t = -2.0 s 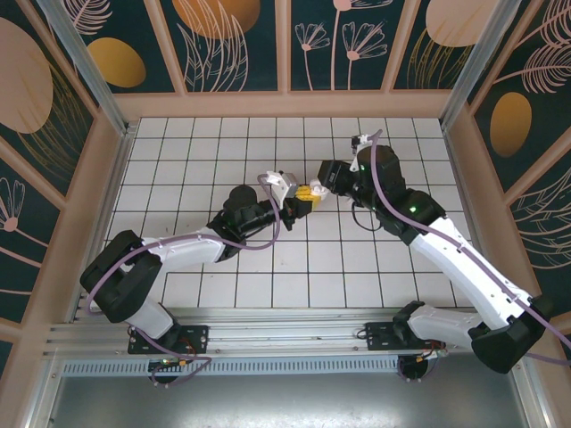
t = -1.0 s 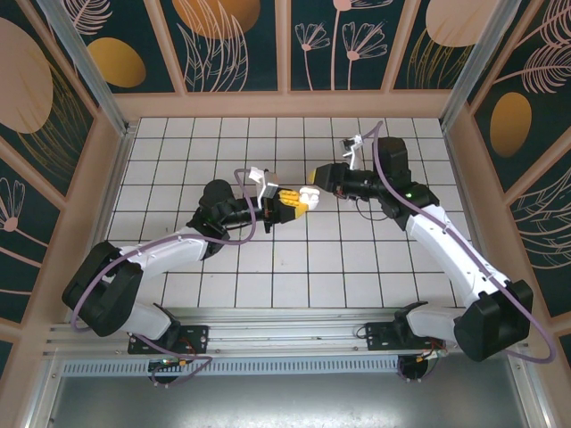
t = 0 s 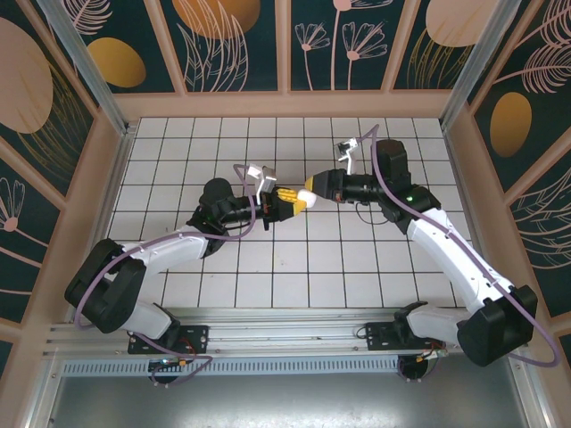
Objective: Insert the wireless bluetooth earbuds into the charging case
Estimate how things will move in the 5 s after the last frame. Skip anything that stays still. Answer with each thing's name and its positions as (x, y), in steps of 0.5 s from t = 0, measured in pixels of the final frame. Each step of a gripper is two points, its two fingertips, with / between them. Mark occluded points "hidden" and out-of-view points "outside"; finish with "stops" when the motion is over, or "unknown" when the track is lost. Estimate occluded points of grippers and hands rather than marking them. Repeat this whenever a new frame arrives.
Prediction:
small rounded white charging case: (306, 199) (304, 200) (299, 181) (259, 173) (231, 166) (221, 160) (219, 169) stops
robot's left gripper: (302, 198)/(303, 201) (301, 199)/(302, 201) (295, 182)/(296, 184) (260, 178)/(261, 179) (224, 170)/(225, 170) (219, 163)/(220, 163) (219, 174)/(221, 173) (205, 176)/(217, 170) (209, 182)/(224, 178) (246, 200)/(261, 202) (252, 205)/(269, 209)
robot's right gripper: (306, 185)/(309, 187) (304, 187)/(308, 187) (308, 179)/(317, 178) (314, 181)/(325, 182) (310, 188)/(321, 190) (310, 197)/(321, 200) (314, 210)/(325, 214) (289, 215)/(301, 217) (293, 228)/(306, 228) (306, 229)/(320, 232) (303, 218)/(317, 220)

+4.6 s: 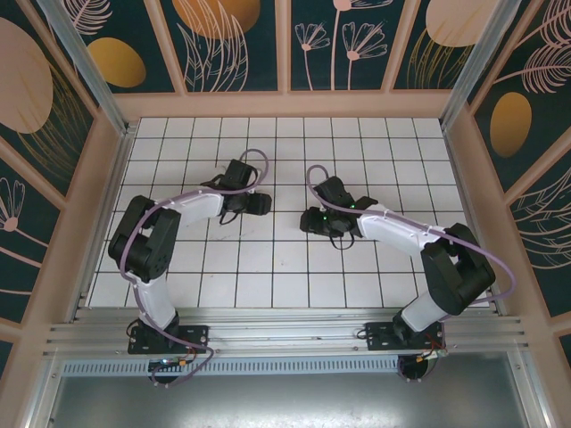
wide white charging case: hidden hidden hidden (273, 195) (278, 204) (281, 208) (282, 207) (289, 186) (286, 172) (285, 168) (283, 166)
robot's left gripper: (250, 202)/(266, 205) (252, 204)/(269, 208) (256, 206)/(265, 210) (261, 202)/(268, 208) (270, 202)/(275, 211) (274, 206)/(277, 215) (274, 204)/(279, 216) (257, 161)/(269, 174) (266, 160)/(269, 169) (278, 166)/(279, 172) (279, 167)/(279, 169)
robot's right gripper: (305, 225)/(319, 227) (303, 219)/(317, 221) (305, 218)/(318, 221) (303, 204)/(315, 208) (291, 201)/(302, 205) (283, 200)/(292, 205) (282, 202)/(284, 203) (293, 181)/(295, 181) (292, 164)/(294, 163) (288, 163)/(290, 163) (287, 160)/(289, 159)

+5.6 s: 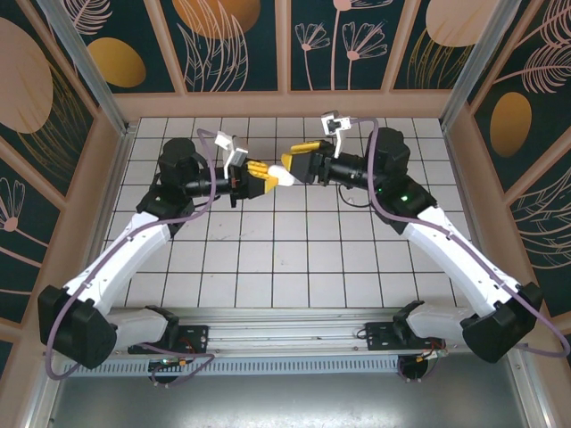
wide white charging case: (281, 176) (275, 180) (277, 177) (278, 182) (256, 177) (246, 185) (235, 193) (232, 200) (232, 202) (233, 202) (241, 201)
robot's left gripper: (275, 174)/(276, 178) (269, 179)/(270, 183) (270, 176)/(271, 180) (271, 184)/(272, 188) (249, 180)/(251, 183) (230, 188)/(234, 192) (221, 194)/(225, 198) (225, 203)/(228, 207) (225, 206)/(228, 209) (225, 206)/(228, 210) (231, 204)/(234, 207)
robot's right gripper: (283, 158)/(292, 151) (278, 185)/(287, 175) (283, 178)/(292, 171) (289, 166)/(298, 163) (295, 156)/(305, 157) (262, 171)/(272, 173) (232, 190)/(242, 191) (233, 190)/(244, 190) (230, 195)/(240, 195) (233, 195)/(241, 195) (257, 203)/(264, 203)

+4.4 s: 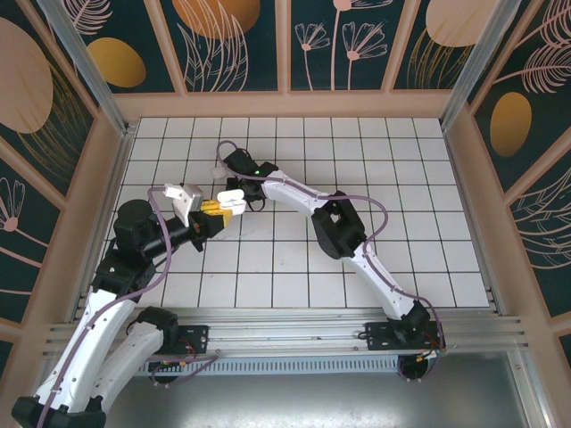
wide white charging case: (231, 202) (239, 201) (247, 200) (260, 194) (273, 189) (285, 184) (288, 181) (287, 179) (284, 177) (284, 179) (283, 182)
robot's left gripper: (225, 206)/(228, 210) (228, 204)/(231, 207) (241, 203)/(243, 206) (260, 208)/(262, 211) (265, 201)/(267, 204) (279, 188)/(282, 190) (285, 184)/(288, 187) (284, 181)/(286, 184) (280, 180)/(283, 182) (279, 181)/(282, 183) (278, 186)/(281, 188)
robot's right gripper: (232, 195)/(240, 195) (247, 200)/(253, 200) (307, 212)/(313, 213) (316, 208)/(323, 210) (316, 176)/(322, 177) (308, 163)/(314, 162) (298, 159)/(304, 157) (284, 166)/(290, 164) (281, 168)/(287, 166) (280, 172)/(286, 170) (279, 181)/(285, 178)

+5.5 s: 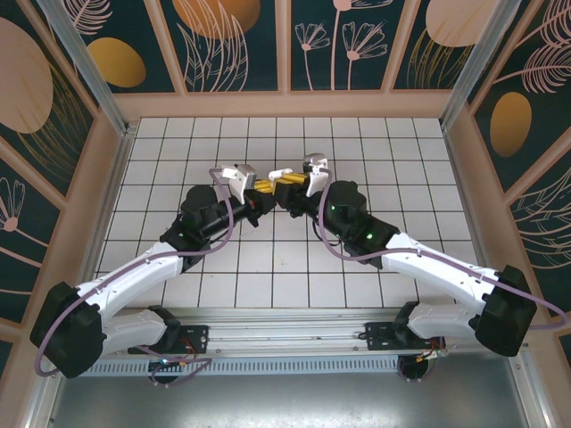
wide white charging case: (281, 181) (278, 178) (276, 184) (274, 192) (281, 201) (290, 206) (296, 206) (296, 206) (295, 207) (292, 203) (289, 199)
white earbud: hidden hidden (271, 186) (269, 195) (277, 202) (286, 207) (291, 206) (292, 206) (291, 207) (288, 204) (284, 200)
robot's left gripper: (276, 185)/(279, 188) (275, 184)/(278, 186) (271, 186)/(274, 189) (266, 197)/(270, 200) (274, 203)/(277, 206) (284, 209)/(286, 212) (289, 208)/(292, 211) (289, 208)/(292, 212) (289, 209)/(291, 213) (285, 203)/(287, 206) (281, 203)/(284, 206)
robot's right gripper: (276, 181)/(285, 178) (273, 176)/(286, 172) (286, 161)/(301, 159) (341, 172)/(354, 175) (343, 191)/(353, 191) (342, 198)/(351, 196) (342, 200)/(351, 198) (345, 204)/(353, 201) (347, 202)/(352, 201) (338, 188)/(343, 186) (318, 168)/(325, 166)

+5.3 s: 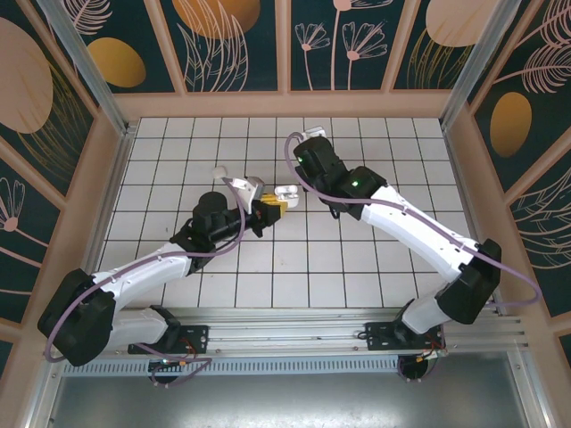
wide white charging case: (286, 196) (287, 188) (287, 179) (287, 179) (288, 181) (288, 181) (288, 177) (288, 179) (288, 179) (287, 178) (285, 175)
white earbud: (282, 197) (282, 189) (283, 180) (283, 180) (283, 181) (284, 181) (284, 177) (284, 179) (283, 179) (282, 179) hidden
robot's left gripper: (281, 200)/(284, 203) (283, 185)/(286, 187) (283, 184)/(286, 186) (283, 184)/(286, 186) (283, 185)/(286, 187) (283, 185)/(286, 187) (284, 181)/(287, 183) (284, 182)/(287, 184) (283, 183)/(286, 185) (282, 183)/(285, 184) (281, 177)/(284, 179)
robot's right gripper: (310, 164)/(317, 162) (295, 173)/(302, 170) (295, 169)/(301, 167) (296, 166)/(302, 166) (297, 162)/(304, 162) (296, 162)/(303, 162) (294, 167)/(301, 167) (294, 173)/(300, 172) (292, 175)/(300, 173) (289, 175)/(300, 174) (286, 171)/(304, 171)

